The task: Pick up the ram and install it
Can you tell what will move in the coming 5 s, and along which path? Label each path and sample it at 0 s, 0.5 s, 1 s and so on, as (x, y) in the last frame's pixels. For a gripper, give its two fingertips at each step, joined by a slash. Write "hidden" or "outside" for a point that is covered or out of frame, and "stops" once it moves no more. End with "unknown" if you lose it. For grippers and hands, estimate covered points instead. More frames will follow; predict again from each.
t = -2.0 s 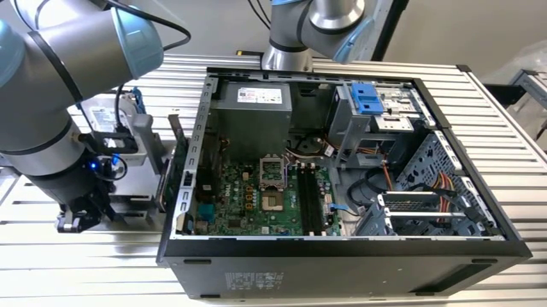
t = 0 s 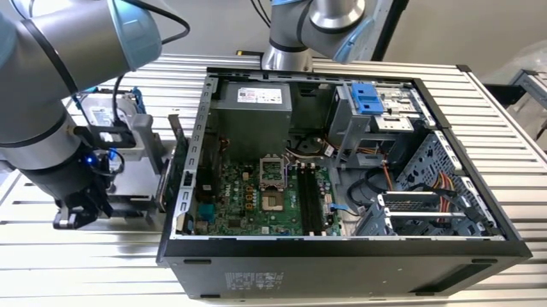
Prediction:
RAM stick: (100, 213) (99, 212) (98, 210) (97, 209) (96, 208) (95, 207) (93, 206) (92, 204) (91, 203) (89, 201) (88, 199)
gripper: (105, 214)/(105, 214) (104, 213)/(104, 213) (103, 212)/(103, 212) (102, 211)/(102, 211) (101, 210)/(101, 210) (100, 208)/(100, 208) (99, 207)/(99, 207) (98, 206)/(98, 206) (97, 205)/(97, 205) (96, 203)/(96, 203) (94, 201)/(94, 201)

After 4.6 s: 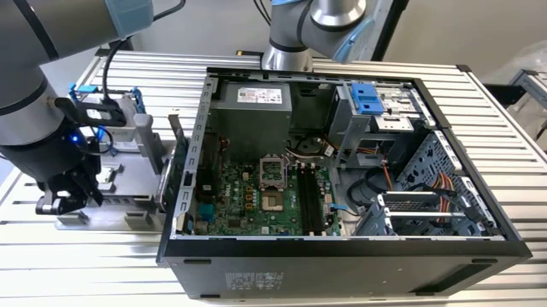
RAM stick: (89, 200) (88, 199) (87, 197) (85, 196) (84, 194) (82, 192) (81, 190) (80, 188) (79, 186) (77, 184) (76, 182)
gripper: (95, 202)/(95, 202) (94, 200)/(94, 200) (92, 199)/(92, 199) (91, 197)/(91, 197) (90, 195)/(90, 195) (88, 193)/(88, 193) (87, 191)/(87, 191) (85, 189)/(85, 189) (84, 187)/(84, 187) (82, 185)/(82, 185) (81, 183)/(81, 183)

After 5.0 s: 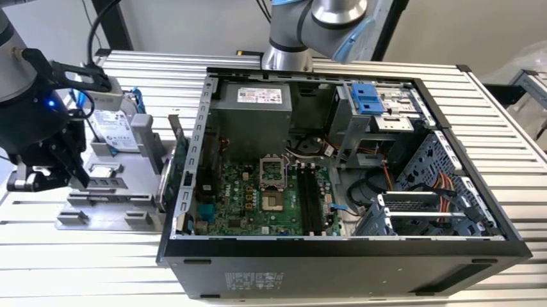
RAM stick: (76, 182) (74, 180) (73, 179) (73, 178) (73, 177) (73, 177) (73, 177) (72, 177) (72, 177) (70, 174) (68, 171)
gripper: (81, 183)/(81, 183) (79, 181)/(79, 181) (78, 180)/(78, 180) (77, 179)/(77, 179) (77, 178)/(77, 178) (77, 178)/(77, 178) (77, 178)/(77, 178) (77, 179)/(77, 179) (77, 178)/(77, 178) (75, 175)/(75, 175) (72, 172)/(72, 172)

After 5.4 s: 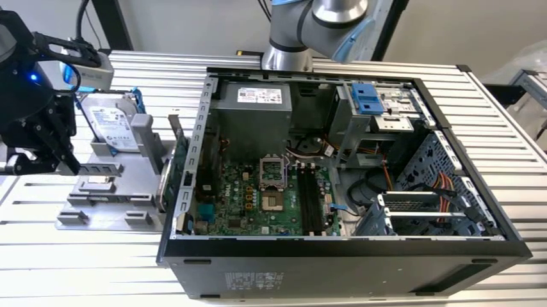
RAM stick: (67, 169) (66, 169) (66, 168) (64, 165) (63, 163) (61, 161) (60, 159) (58, 157) (57, 154) (56, 152) (54, 150)
gripper: (71, 170)/(71, 170) (71, 170)/(71, 170) (70, 169)/(70, 169) (68, 167)/(68, 167) (66, 164)/(66, 164) (64, 161)/(64, 161) (62, 159)/(62, 159) (61, 158)/(61, 158) (60, 156)/(60, 156) (58, 153)/(58, 153) (55, 151)/(55, 151)

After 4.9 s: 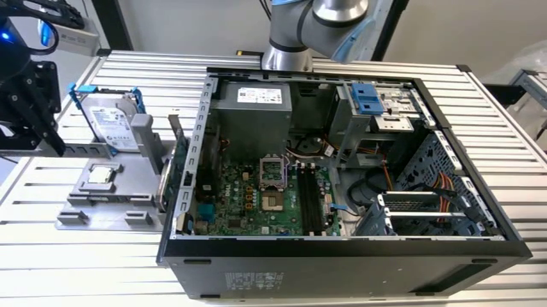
RAM stick: (55, 150) (53, 148) (52, 146) (50, 144) (52, 143) (56, 143) (59, 143) (66, 143) (83, 143) (95, 144) (106, 144)
gripper: (56, 151)/(56, 151) (55, 150)/(55, 150) (54, 148)/(54, 148) (52, 145)/(52, 145) (51, 144)/(51, 144) (51, 144)/(51, 144) (59, 144)/(59, 144) (71, 144)/(71, 144) (86, 144)/(86, 144) (99, 144)/(99, 144) (111, 145)/(111, 145)

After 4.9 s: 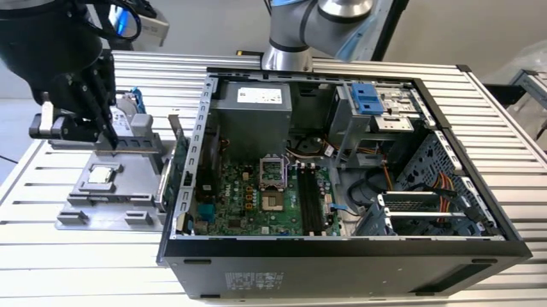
RAM stick: (104, 144) (115, 144) (126, 144) (136, 144) (147, 144) (158, 144) (168, 144) (178, 144) (188, 144) (197, 144) (204, 144)
gripper: (109, 144)/(109, 144) (119, 145)/(119, 145) (130, 145)/(130, 145) (140, 145)/(140, 145) (150, 145)/(150, 145) (162, 145)/(162, 145) (175, 145)/(175, 145) (185, 145)/(185, 145) (195, 145)/(195, 145) (204, 146)/(204, 146) (212, 146)/(212, 146)

